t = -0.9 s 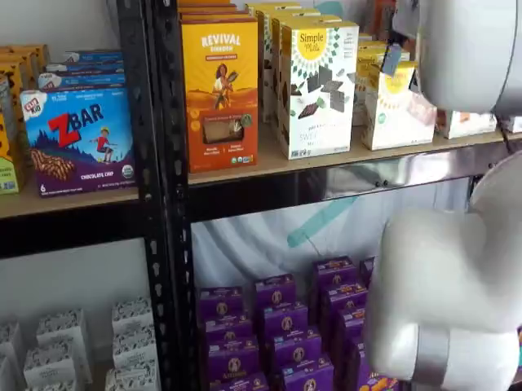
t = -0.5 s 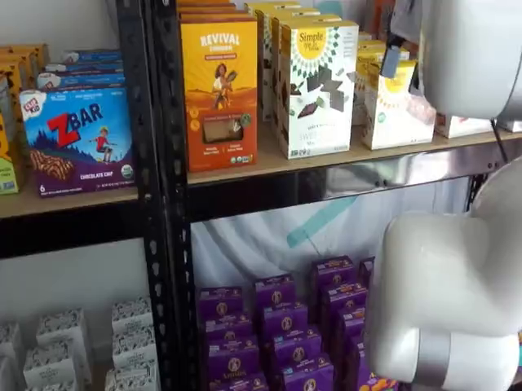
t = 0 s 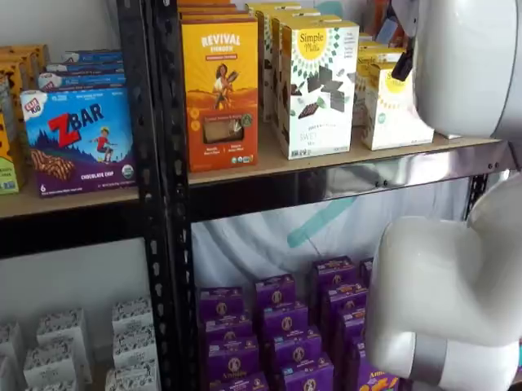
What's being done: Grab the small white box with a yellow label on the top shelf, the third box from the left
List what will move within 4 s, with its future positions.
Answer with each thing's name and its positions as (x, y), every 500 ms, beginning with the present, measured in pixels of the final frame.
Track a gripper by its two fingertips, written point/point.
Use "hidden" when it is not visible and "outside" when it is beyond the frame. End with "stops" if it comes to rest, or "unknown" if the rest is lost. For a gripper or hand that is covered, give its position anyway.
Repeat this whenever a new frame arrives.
small white box with yellow label: (399, 107) (399, 107) (399, 107) (399, 107) (399, 107) (400, 107) (401, 107) (402, 106) (409, 107)
robot gripper: (383, 46)/(398, 79) (386, 52)/(406, 84) (384, 63)/(406, 91) (385, 69)/(407, 97) (385, 74)/(405, 103) (387, 81)/(401, 104) (390, 89)/(397, 104) (389, 87)/(396, 103) (396, 86)/(403, 102)

